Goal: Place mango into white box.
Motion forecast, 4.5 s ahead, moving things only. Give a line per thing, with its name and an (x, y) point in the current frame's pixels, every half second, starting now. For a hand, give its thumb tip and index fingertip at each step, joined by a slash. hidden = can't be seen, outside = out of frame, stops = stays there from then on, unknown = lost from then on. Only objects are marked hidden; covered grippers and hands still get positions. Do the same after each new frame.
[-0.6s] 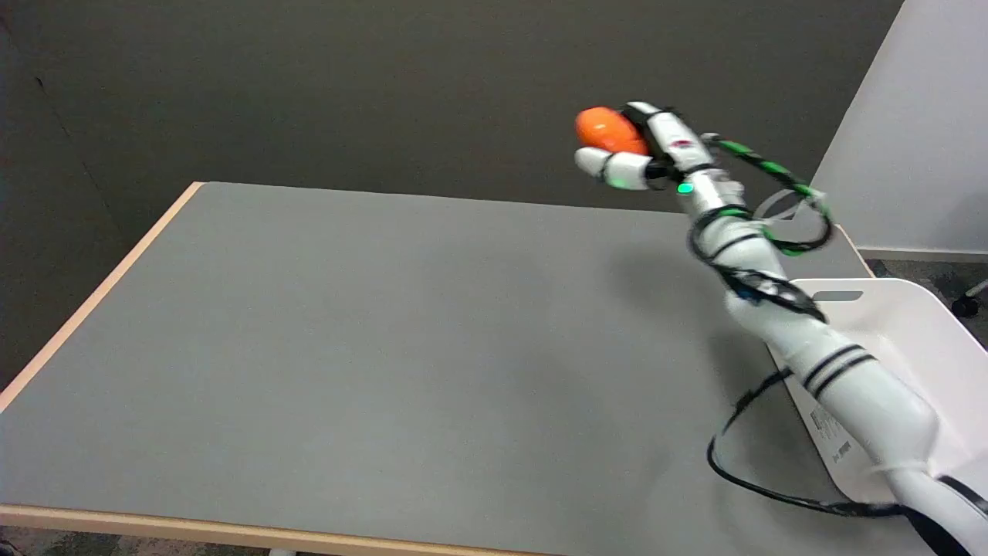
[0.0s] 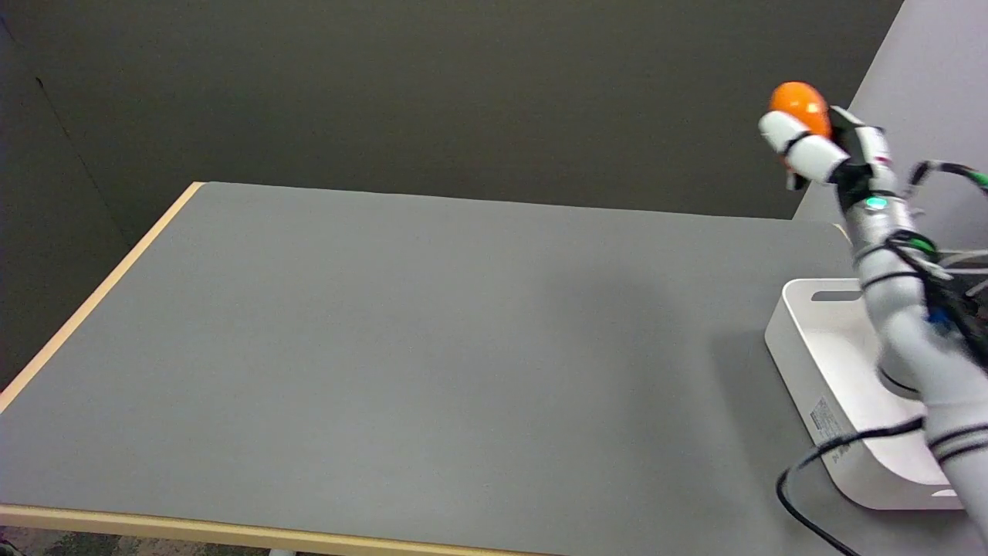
orange mango: (801, 116) (867, 179) (932, 242) (978, 283) (947, 246) (933, 252) (918, 293) (896, 327) (842, 342) (818, 352)
white five-fingered robot hand: (766, 122)/(829, 113) (838, 173)/(885, 180) (910, 225)/(941, 247) (957, 259)/(986, 290) (907, 233)/(982, 244) (886, 256)/(965, 244) (872, 307)/(942, 274) (857, 347)/(915, 297) (840, 340)/(899, 281) (832, 276)/(897, 221)

